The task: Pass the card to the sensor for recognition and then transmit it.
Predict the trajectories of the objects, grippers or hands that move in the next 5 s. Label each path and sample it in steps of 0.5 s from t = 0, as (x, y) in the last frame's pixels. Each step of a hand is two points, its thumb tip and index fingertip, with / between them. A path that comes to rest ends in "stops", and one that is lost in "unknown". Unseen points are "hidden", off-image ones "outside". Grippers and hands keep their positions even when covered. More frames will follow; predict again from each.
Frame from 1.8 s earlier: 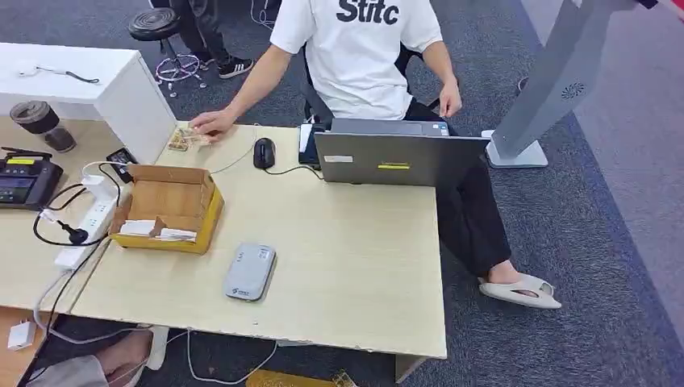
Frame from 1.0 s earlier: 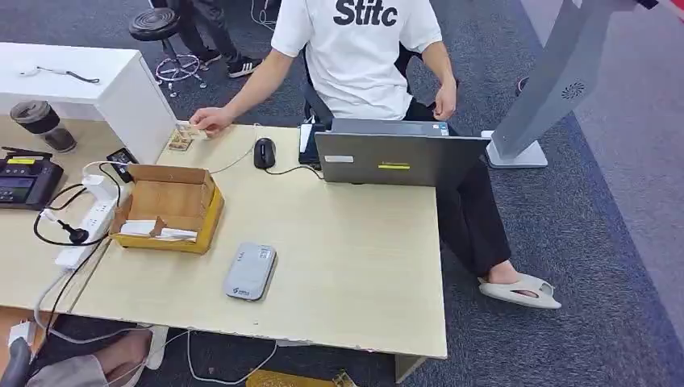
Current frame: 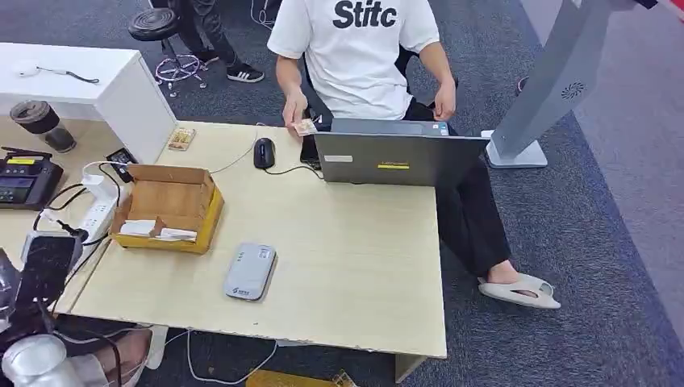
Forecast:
printed card: (305, 127) (271, 114) (200, 149) (169, 174) (178, 207) (198, 214) (217, 220) (237, 234) (243, 258) (235, 261) (227, 242)
white charging cable: (236, 159) (236, 159) (236, 159) (236, 159) (236, 159) (236, 159) (236, 159) (236, 159) (243, 152) (251, 136) (245, 127)
robot hand: (26, 267)/(0, 222) (80, 238)/(37, 165) (105, 234)/(61, 156) (137, 236)/(93, 149) (171, 231)/(135, 143) (191, 229)/(164, 168) (211, 226)/(193, 194) (232, 233)/(223, 222) (239, 258)/(233, 244) (232, 263)/(227, 247) (224, 243)/(219, 228)
human hand on the left: (297, 122)/(291, 129) (267, 109)/(261, 115) (201, 143)/(189, 143) (171, 167)/(159, 171) (180, 193)/(168, 199) (222, 170)/(214, 177) (264, 147)/(259, 156) (304, 124)/(299, 134) (317, 115)/(308, 122) (273, 112)/(264, 118) (206, 115)/(194, 123)
human hand on the right: (437, 114)/(442, 120) (437, 114)/(442, 120) (446, 118)/(449, 123) (446, 119)/(450, 124) (449, 114)/(451, 121) (449, 113)/(451, 119) (449, 111)/(450, 117) (440, 110)/(442, 115) (424, 109)/(427, 114) stops

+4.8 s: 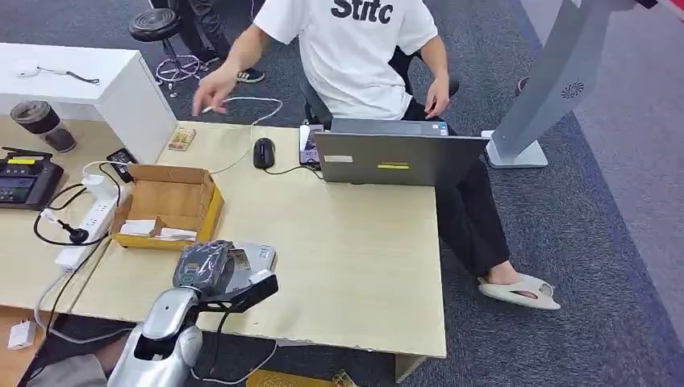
printed card: (234, 261) (216, 214) (198, 167) (215, 149) (240, 139) (250, 135) stops
white charging cable: (252, 125) (234, 131) (215, 137) (210, 139) (208, 141) (203, 145) (208, 140) (206, 125) (213, 128) (225, 143) (228, 149)
robot hand: (232, 262)/(227, 246) (213, 215)/(207, 200) (193, 169)/(187, 155) (177, 169)/(159, 132) (162, 180)/(130, 115) (146, 233)/(129, 161) (129, 251)/(121, 182) (133, 245)/(126, 177) (142, 247)/(137, 182) (148, 257)/(144, 194) (153, 262)/(151, 199)
human hand on the left: (207, 107)/(195, 114) (203, 128)/(194, 135) (199, 149)/(193, 156) (211, 145)/(205, 154) (228, 136)/(220, 145) (177, 130)/(171, 139) (174, 127)/(166, 130) (164, 58)/(155, 58) (183, 57)/(174, 60) (222, 119)/(215, 127) (237, 147)/(230, 157)

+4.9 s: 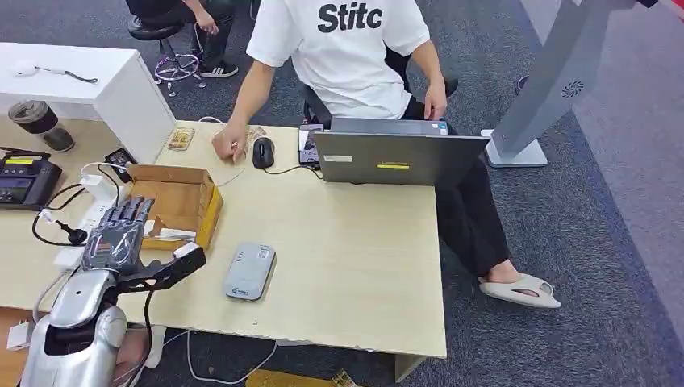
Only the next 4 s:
robot hand: (152, 262)/(151, 199) (159, 263)/(154, 202) (161, 264)/(156, 204) (158, 263)/(152, 210) (154, 263)/(147, 217) (155, 262)/(147, 216) (159, 255)/(148, 202) (158, 247)/(149, 209) (157, 238)/(150, 216)
human hand on the left: (238, 146)/(232, 157) (234, 149)/(221, 156) (230, 142)/(221, 149) (230, 143)/(221, 150) (230, 143)/(221, 151) (221, 150)/(210, 157) (183, 170)/(166, 173) (176, 156)/(163, 162) (169, 142)/(160, 150)

